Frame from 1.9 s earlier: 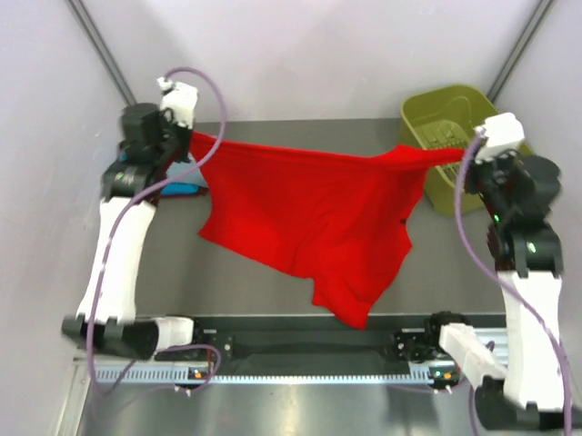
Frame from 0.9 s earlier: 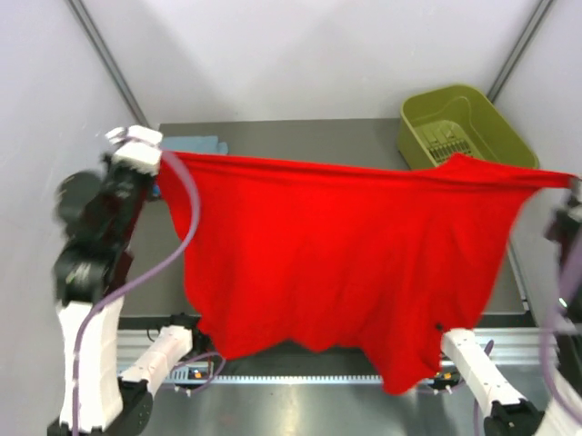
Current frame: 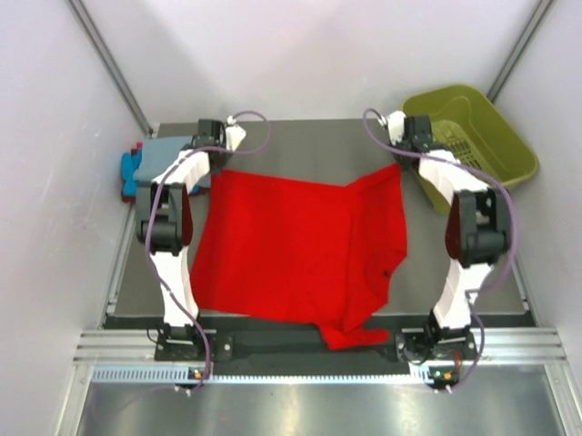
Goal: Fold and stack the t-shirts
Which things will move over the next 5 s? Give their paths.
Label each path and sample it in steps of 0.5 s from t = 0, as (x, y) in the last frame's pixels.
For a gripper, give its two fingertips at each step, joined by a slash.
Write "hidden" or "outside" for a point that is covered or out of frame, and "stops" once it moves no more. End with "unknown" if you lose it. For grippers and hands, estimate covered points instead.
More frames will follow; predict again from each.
red t-shirt: (302, 250) (302, 229) (302, 223) (302, 225) (302, 228) (303, 234) stops
robot's left gripper: (214, 168)/(214, 168) (213, 156)/(213, 156) (213, 152)/(213, 152) (210, 150)/(210, 150) (206, 153)/(206, 153) (205, 171)/(205, 171) (205, 179)/(205, 179) (206, 186)/(206, 186) (208, 191)/(208, 191) (210, 199)/(210, 199) (210, 200)/(210, 200)
robot's right gripper: (406, 162)/(407, 162) (402, 132)/(402, 132) (401, 123)/(401, 123) (403, 155)/(404, 155) (409, 155)/(409, 155) (411, 172)/(412, 172) (412, 180)/(412, 180) (411, 182)/(412, 182) (409, 189)/(410, 188) stops

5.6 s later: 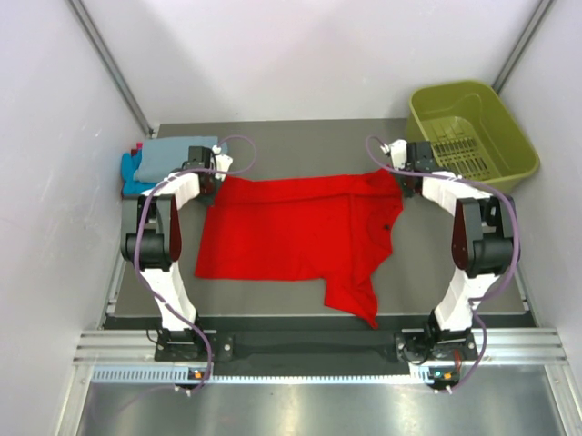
robot's left gripper: (207, 203)/(207, 203) (207, 203)/(207, 203) (206, 206)/(206, 206) (207, 204)/(207, 204) (209, 219)/(209, 219) (209, 218)/(209, 218) stops
robot's right gripper: (410, 190)/(410, 190) (409, 194)/(409, 194) (410, 200)/(410, 200) (409, 204)/(410, 204) (407, 208)/(412, 206) (388, 190)/(400, 183) (363, 197)/(371, 191) (361, 198)/(368, 194) (360, 200)/(367, 195) (354, 213)/(360, 208) (352, 213)/(358, 209)

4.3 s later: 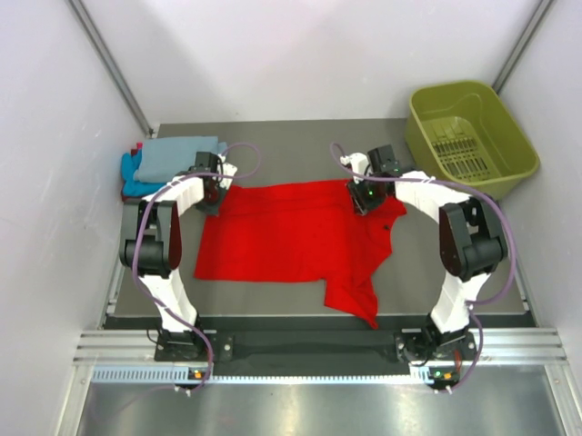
robot's left gripper: (212, 215)/(212, 215) (212, 215)/(212, 215) (208, 212)/(214, 215) (208, 184)/(233, 194) (210, 197)/(236, 207) (182, 204)/(210, 212) (217, 190)/(243, 199) (230, 210)/(254, 218) (229, 207)/(253, 215) (230, 181)/(254, 190) (214, 185)/(237, 193)
robot's right gripper: (355, 212)/(362, 207) (352, 216)/(358, 212) (359, 189)/(366, 185) (392, 187)/(400, 185) (391, 191)/(401, 188) (391, 191)/(401, 189) (393, 194)/(403, 192) (396, 191)/(397, 190) (404, 182)/(404, 182) stops

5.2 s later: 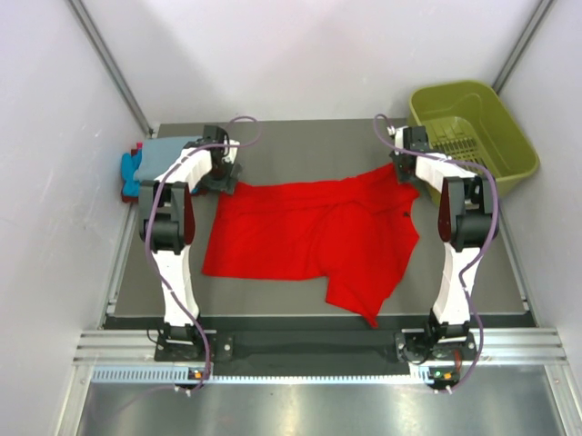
red t-shirt: (315, 237) (315, 237) (315, 236) (315, 232) (317, 225) stops
robot's left gripper: (211, 191)/(230, 196) (230, 195)/(231, 196) (228, 181)/(228, 181) (226, 179)/(226, 179) (227, 177)/(227, 177) (213, 165)/(236, 173) (217, 164)/(241, 170) (216, 228)/(231, 234) (208, 224)/(224, 231) (201, 224)/(217, 231) (202, 221)/(218, 227)
robot's right gripper: (401, 180)/(406, 179) (401, 182)/(406, 181) (403, 181)/(404, 181) (404, 176)/(404, 176) (402, 164)/(402, 164) (398, 172)/(414, 166) (396, 184)/(414, 175) (383, 254)/(391, 243) (367, 280)/(370, 265) (375, 296)/(375, 283) (375, 305)/(374, 294)

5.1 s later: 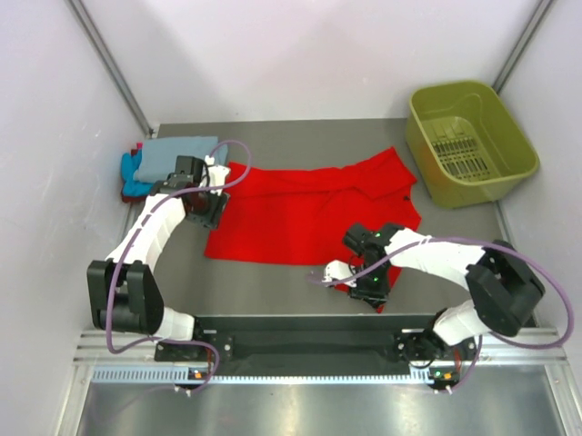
red t-shirt: (317, 223) (317, 220) (316, 218) (316, 216) (316, 215) (316, 212) (317, 206) (319, 200) (319, 196) stops
robot's left gripper: (202, 221)/(218, 227) (200, 221)/(216, 228) (196, 240)/(210, 245) (200, 254)/(210, 257) (204, 255)/(212, 257) (209, 251)/(209, 251) (210, 239)/(210, 239) (220, 207)/(220, 207) (224, 195)/(224, 195) stops
robot's right gripper: (376, 307)/(375, 298) (378, 296)/(378, 296) (379, 266)/(379, 266) (386, 255)/(386, 254) (388, 252)/(388, 251) (397, 246)/(397, 246) (406, 228)/(406, 228) (402, 196)/(403, 196) (399, 178)/(400, 178) (394, 179)/(394, 179) (395, 176)/(395, 176)

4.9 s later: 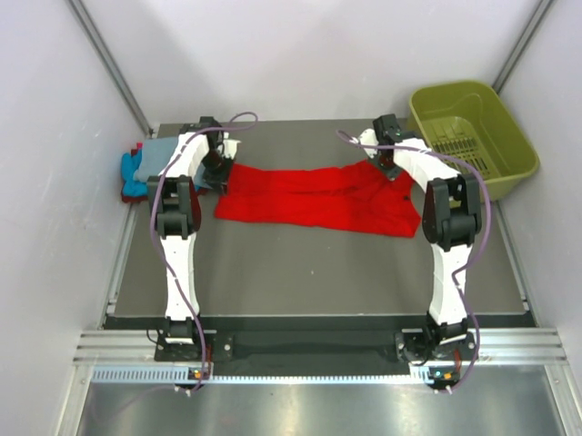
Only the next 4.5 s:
robot's left gripper: (226, 196)/(226, 196) (218, 192)/(228, 194) (229, 169)/(231, 170) (245, 206)/(245, 206) (246, 207)/(246, 207) (246, 207)/(246, 207) (236, 185)/(252, 189) (224, 184)/(240, 188) (211, 188)/(228, 193) (205, 162)/(224, 167)
robot's right gripper: (396, 177)/(396, 177) (392, 178)/(398, 173) (380, 173)/(390, 164) (360, 205)/(367, 199) (356, 207)/(362, 201) (356, 171)/(363, 164) (375, 182)/(385, 175) (371, 200)/(381, 196) (372, 197)/(382, 192) (373, 196)/(383, 192)

